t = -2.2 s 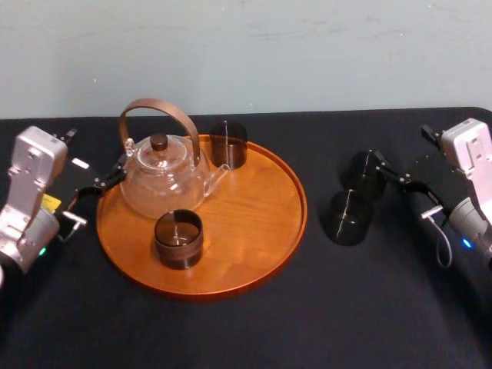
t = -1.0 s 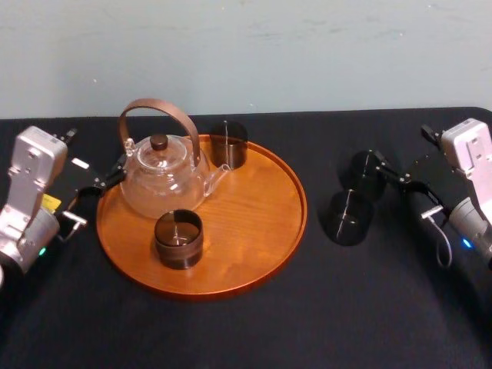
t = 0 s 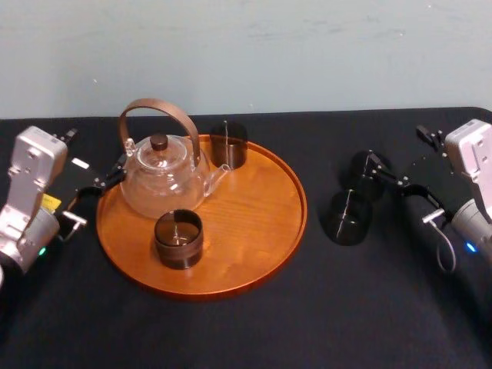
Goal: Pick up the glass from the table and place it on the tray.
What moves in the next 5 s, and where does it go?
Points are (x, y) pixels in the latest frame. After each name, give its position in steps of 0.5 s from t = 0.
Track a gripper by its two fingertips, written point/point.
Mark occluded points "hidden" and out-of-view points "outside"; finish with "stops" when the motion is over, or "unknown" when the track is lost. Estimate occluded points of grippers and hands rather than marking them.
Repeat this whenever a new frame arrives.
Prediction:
robot's right gripper: (374, 152)/(418, 127) (359, 175)/(402, 147) (348, 210)/(387, 183) (349, 216)/(388, 190) (348, 222)/(387, 197) (349, 226)/(386, 203) (342, 220)/(378, 197) (332, 219)/(367, 197) (324, 219)/(358, 197) (323, 215)/(358, 193) (325, 214)/(356, 194)

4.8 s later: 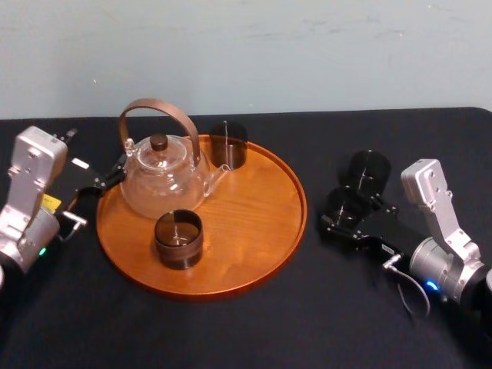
smoky glass cup: (345, 213) (345, 213) (341, 201) (317, 193) (282, 195) (258, 208) (253, 215) (249, 221) (246, 224) (246, 226) (245, 228)
robot's right gripper: (324, 215)/(358, 193) (325, 214)/(356, 194) (323, 205)/(354, 183) (296, 197)/(327, 171) (259, 201)/(289, 173) (235, 215)/(263, 186) (225, 224)/(253, 195) (223, 229)/(251, 201) (224, 230)/(252, 202) (223, 231)/(254, 201) (227, 226)/(258, 195)

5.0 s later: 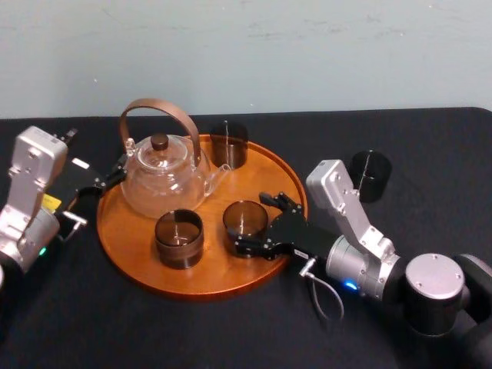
robot's right gripper: (227, 226)/(258, 195) (274, 192)/(310, 160) (323, 195)/(361, 168) (361, 190)/(401, 169) (382, 185)/(422, 168) (376, 184)/(415, 169) (366, 179)/(404, 164) (358, 171)/(394, 157) (351, 166)/(387, 152) (348, 164)/(383, 150) (347, 166)/(382, 152)

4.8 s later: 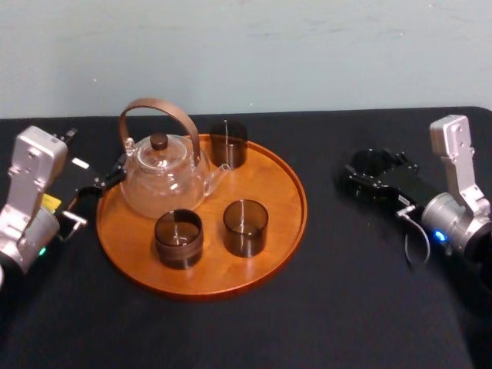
smoky glass cup: (368, 176) (368, 176) (368, 176) (367, 175) (365, 174) (352, 158) (318, 153) (298, 155) (292, 155) (287, 158) (283, 161)
robot's right gripper: (348, 164)/(383, 150) (345, 169)/(379, 155) (346, 169)/(380, 155) (347, 168)/(378, 155) (346, 167)/(377, 154) (332, 153)/(363, 136) (298, 148)/(329, 127) (274, 151)/(303, 129) (269, 152)/(297, 130) (266, 153)/(294, 130) (262, 159)/(290, 136)

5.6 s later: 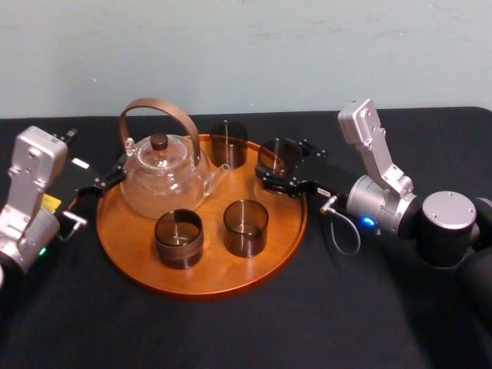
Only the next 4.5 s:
smoky glass cup: (278, 166) (275, 171) (274, 175) (272, 182) stops
robot's right gripper: (256, 164)/(284, 141) (254, 168)/(280, 145) (253, 172)/(279, 150) (252, 173)/(281, 149) (255, 170)/(284, 146) (273, 140)/(305, 115) (326, 132)/(363, 106) (383, 133)/(423, 113) (403, 138)/(443, 123) (403, 139)/(443, 124)

